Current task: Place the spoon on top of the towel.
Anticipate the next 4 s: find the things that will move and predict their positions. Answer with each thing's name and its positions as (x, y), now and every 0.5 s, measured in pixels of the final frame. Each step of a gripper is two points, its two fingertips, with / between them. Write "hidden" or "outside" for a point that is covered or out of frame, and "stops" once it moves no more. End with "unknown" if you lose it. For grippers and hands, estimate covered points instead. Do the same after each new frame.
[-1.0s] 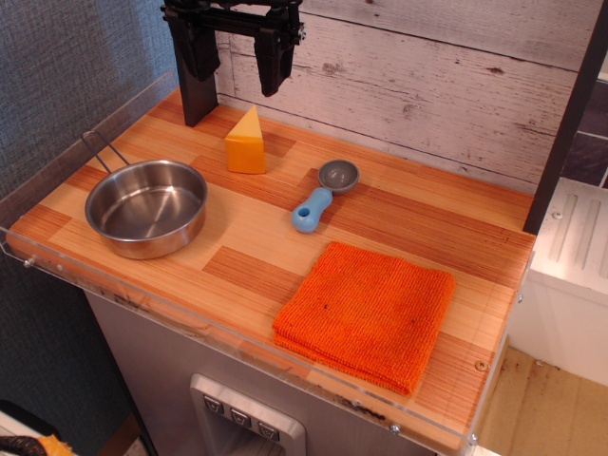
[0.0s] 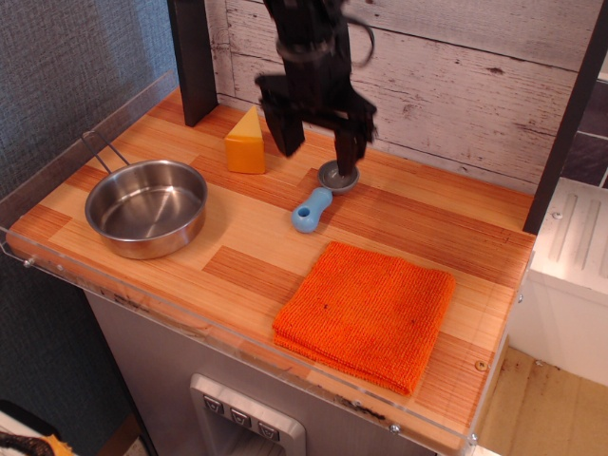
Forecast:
gray spoon with blue handle: (325, 195) (325, 195) (325, 195) (336, 217) (348, 240) (360, 262) (362, 298) stops
black robot gripper: (289, 155)/(346, 174) (283, 198)/(340, 221) (298, 211)/(332, 223) (311, 236)/(346, 249) (324, 260)/(359, 274) (338, 285)/(373, 300) (325, 290)/(393, 316) (295, 222)/(366, 243) (257, 171)/(330, 186)

